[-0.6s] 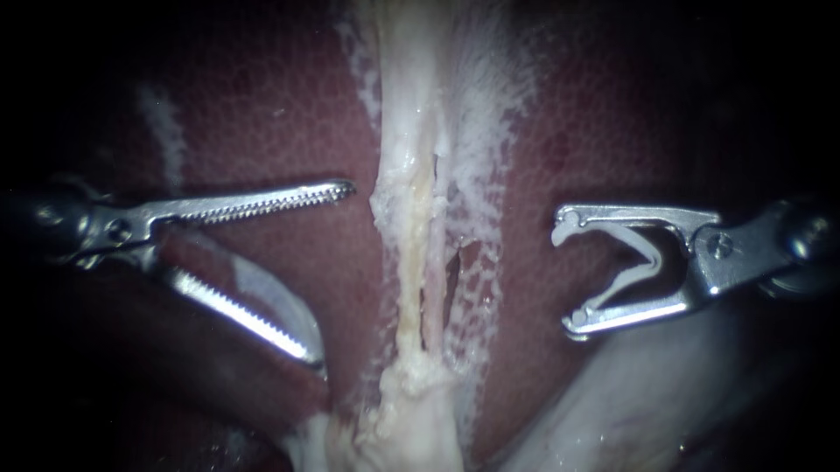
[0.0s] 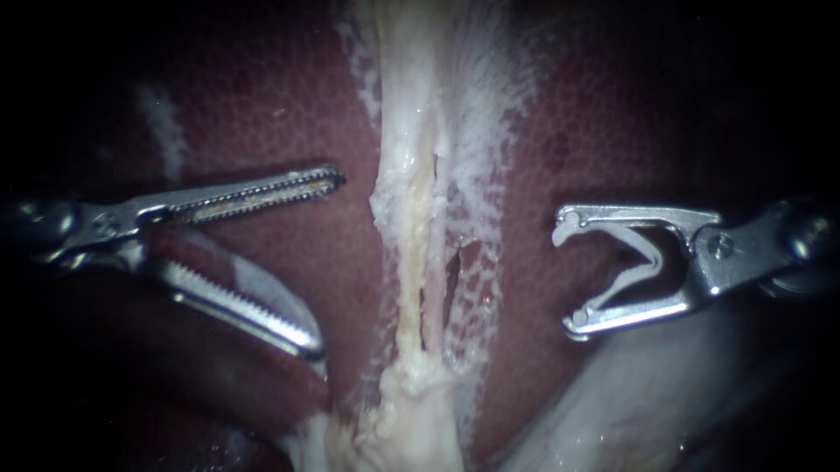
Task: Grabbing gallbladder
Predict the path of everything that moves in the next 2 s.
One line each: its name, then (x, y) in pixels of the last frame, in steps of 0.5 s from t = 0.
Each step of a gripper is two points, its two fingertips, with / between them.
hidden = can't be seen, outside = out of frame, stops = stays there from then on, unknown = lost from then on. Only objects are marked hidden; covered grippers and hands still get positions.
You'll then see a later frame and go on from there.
left gripper: (343, 176)/(319, 354) (368, 185)/(369, 324) (390, 189)/(401, 290) (404, 200)/(414, 224) (400, 201)/(406, 211)

